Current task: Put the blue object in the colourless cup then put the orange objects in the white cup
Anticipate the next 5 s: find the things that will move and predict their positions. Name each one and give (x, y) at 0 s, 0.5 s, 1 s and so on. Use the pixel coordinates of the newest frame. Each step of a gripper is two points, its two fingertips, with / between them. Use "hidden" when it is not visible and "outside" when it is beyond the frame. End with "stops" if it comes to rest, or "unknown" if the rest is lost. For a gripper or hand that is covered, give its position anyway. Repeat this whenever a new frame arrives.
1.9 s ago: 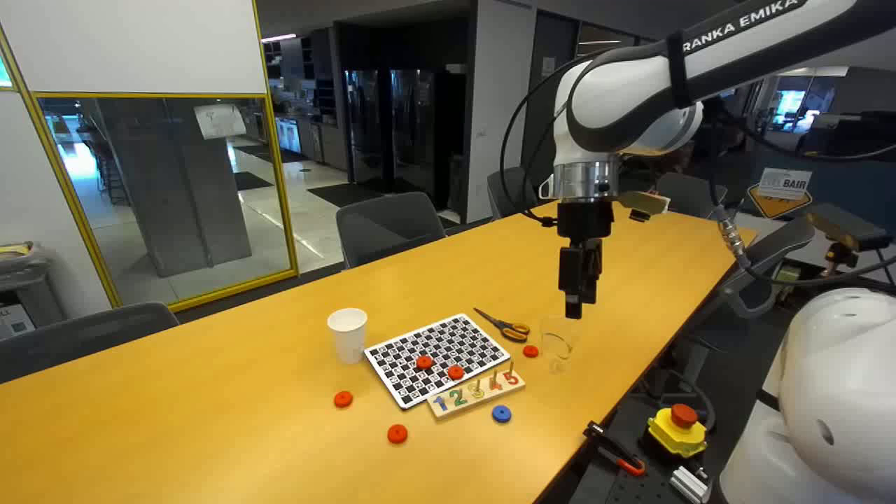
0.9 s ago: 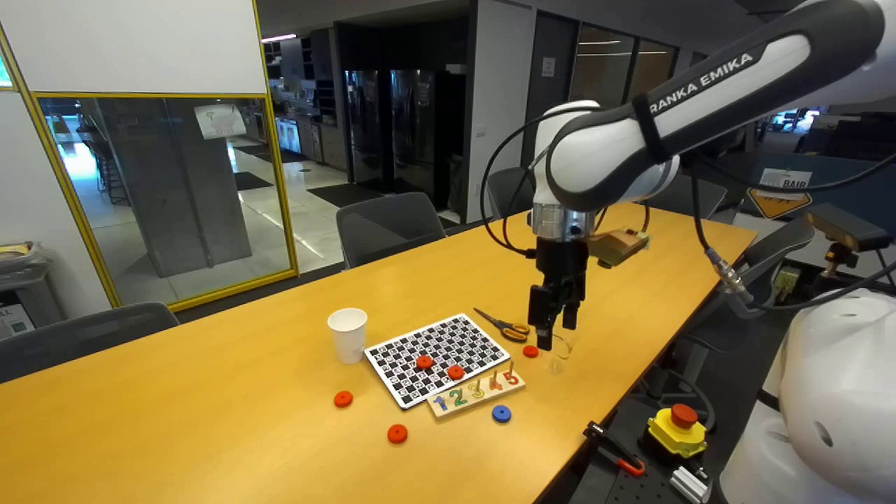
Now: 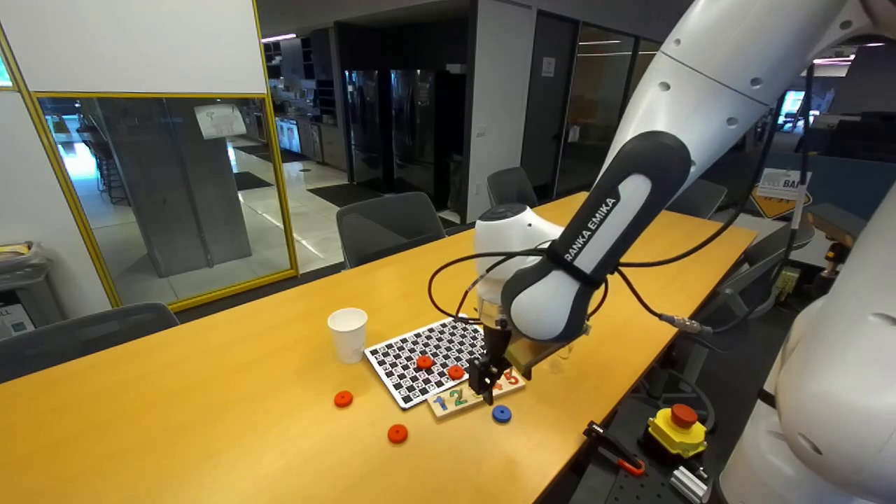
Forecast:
blue ring: (501, 414) (501, 414) (501, 414) (501, 414) (501, 414) (501, 414) (502, 411) (515, 374) (534, 339) (552, 326) (556, 329)
gripper: (523, 377)/(489, 401) (521, 401)/(484, 420) (525, 409)/(487, 422) (521, 415)/(483, 427) (517, 411)/(480, 423) (512, 412)/(483, 423) (508, 415)/(491, 421) (515, 376)/(498, 381) (556, 327)/(538, 330) (562, 325)/(543, 328) (567, 330)/(549, 333)

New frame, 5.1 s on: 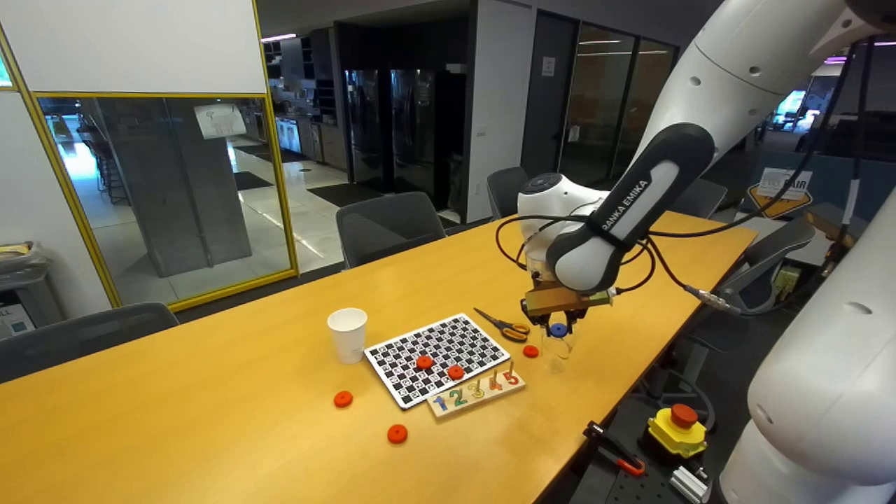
blue ring: (557, 330) (560, 325) (560, 328) (557, 344) (554, 359) stops
gripper: (568, 330)/(549, 333) (571, 322)/(553, 324) (572, 323)/(550, 325) (569, 312)/(531, 316) (550, 293)/(515, 301) (530, 302)/(504, 314) (531, 313)/(511, 328) (532, 327)/(514, 344) (534, 335)/(516, 351) stops

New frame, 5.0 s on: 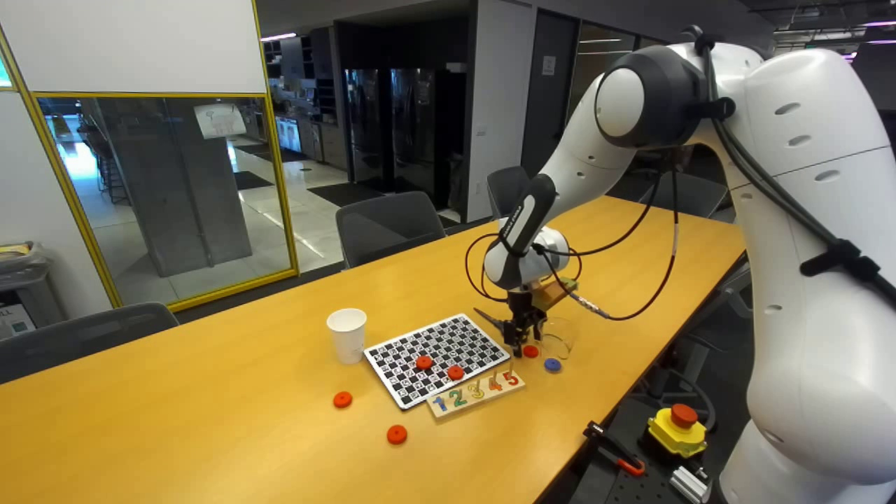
orange ring: (531, 351) (531, 351) (528, 347) (518, 335) (468, 323) (419, 312) (389, 311) (358, 309) hidden hidden hidden
gripper: (538, 340)/(520, 356) (536, 344)/(523, 356) (533, 347)/(525, 354) (523, 330)/(514, 337) (482, 307)/(473, 314) (422, 308)/(411, 315) (378, 308)/(366, 316) (361, 303)/(349, 311) (353, 308)/(340, 316) (358, 303)/(333, 320) (361, 300)/(333, 319)

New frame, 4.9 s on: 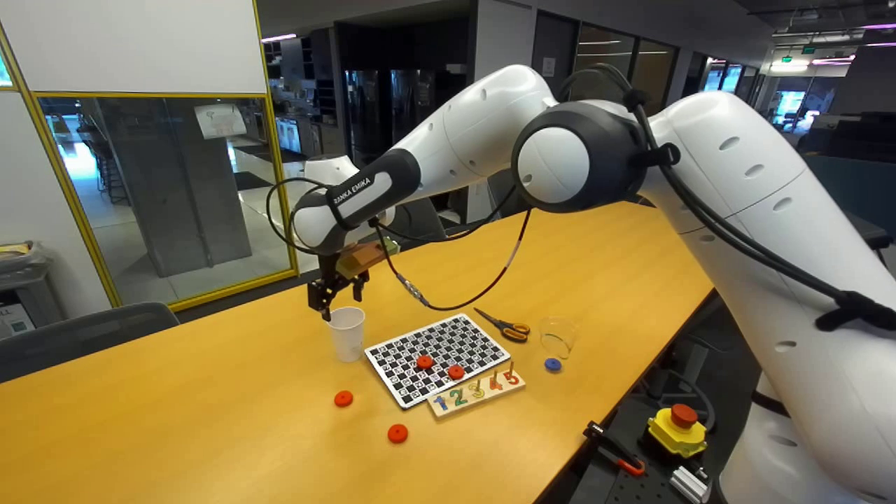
orange ring: (424, 363) (424, 363) (424, 363) (424, 363) (424, 363) (424, 363) (424, 361) (416, 350) (381, 322) (356, 306) (353, 309)
gripper: (357, 300)/(329, 319) (388, 299)/(360, 319) (428, 321)/(401, 340) (441, 349)/(414, 368) (438, 354)/(411, 373) (437, 354)/(411, 372) (432, 358)/(415, 370) (425, 346)/(412, 354) (386, 307)/(372, 315) (363, 303)/(349, 310) (359, 308)/(345, 315)

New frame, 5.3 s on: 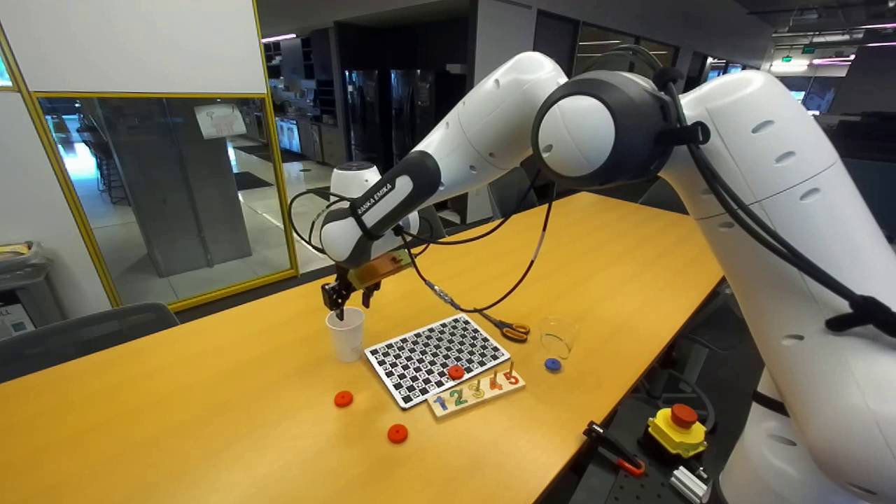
orange ring: (455, 372) (455, 372) (455, 372) (455, 372) (455, 372) (455, 372) (455, 372) (454, 372) (445, 363) (395, 324) (361, 309)
gripper: (365, 306)/(342, 318) (392, 301)/(362, 317) (438, 312)/(409, 328) (461, 338)/(433, 356) (465, 359)/(436, 376) (466, 366)/(437, 382) (469, 364)/(440, 379) (464, 368)/(448, 376) (453, 360)/(440, 367) (399, 318)/(386, 325) (365, 305)/(351, 312)

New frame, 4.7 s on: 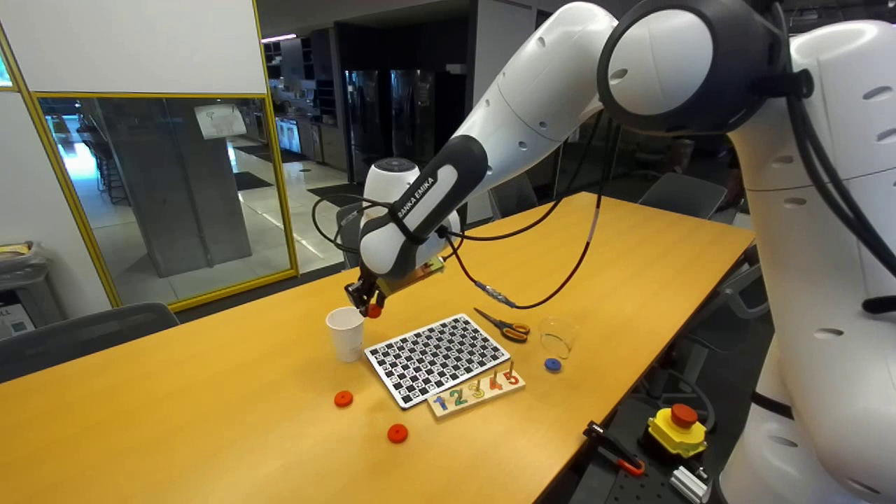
orange ring: (343, 399) (343, 399) (343, 399) (343, 399) (343, 399) (343, 399) (343, 399) (343, 399) (343, 399) (342, 396) (329, 352)
gripper: (379, 307)/(365, 314) (360, 306)/(346, 313) (359, 306)/(338, 317) (364, 307)/(333, 324) (367, 347)/(336, 371) (374, 384)/(344, 412) (368, 389)/(338, 417) (360, 386)/(329, 413) (353, 391)/(330, 411) (350, 392)/(336, 404) (334, 349)/(320, 360)

